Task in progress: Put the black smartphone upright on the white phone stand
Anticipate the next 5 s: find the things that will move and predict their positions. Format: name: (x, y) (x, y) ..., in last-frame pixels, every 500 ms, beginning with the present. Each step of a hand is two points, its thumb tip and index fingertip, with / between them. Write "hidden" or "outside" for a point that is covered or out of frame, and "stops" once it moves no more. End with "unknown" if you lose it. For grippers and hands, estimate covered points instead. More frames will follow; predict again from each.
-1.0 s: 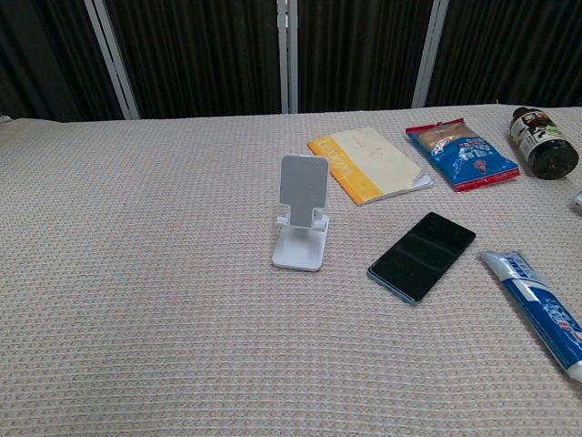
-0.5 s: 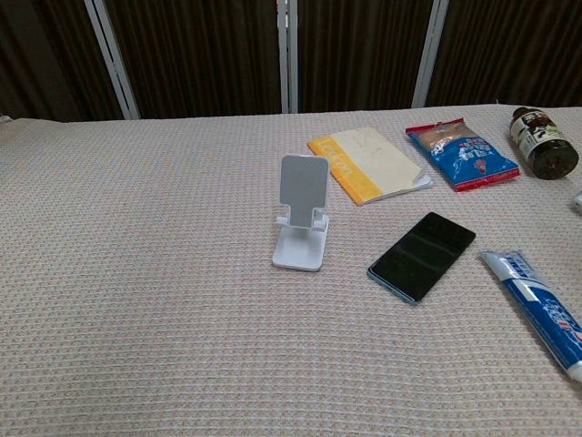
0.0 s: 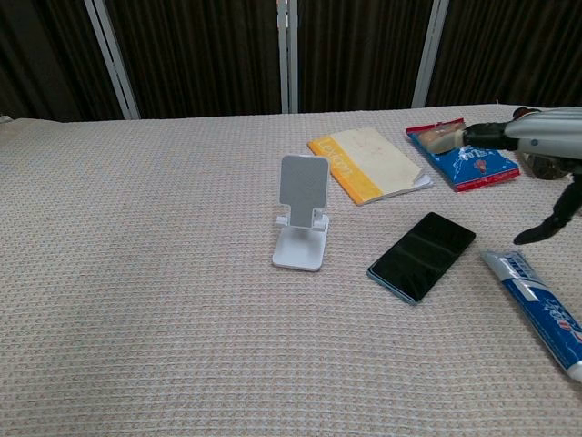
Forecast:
black smartphone: (422, 257) (422, 257) (422, 257) (427, 256) (422, 225) (393, 149) (345, 116) (313, 129) (306, 150) (306, 159) (301, 162)
silver five-fingered robot hand: (515, 241)/(429, 148) (440, 290)/(343, 225) (449, 288)/(358, 238) (452, 279)/(376, 239) (445, 243)/(381, 213) (423, 166)/(350, 151) (374, 146)/(298, 140) (340, 167)/(264, 165) (332, 187)/(259, 187) (332, 198)/(261, 198) (334, 200)/(257, 197)

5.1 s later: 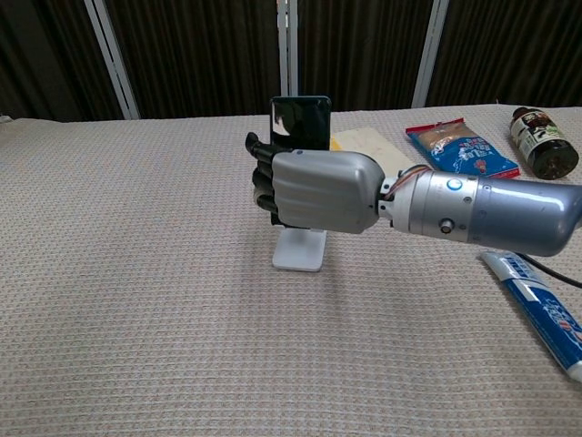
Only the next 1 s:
silver five-fingered robot hand: (335, 199)/(256, 197) (340, 187)/(246, 177) (455, 123)/(356, 80)

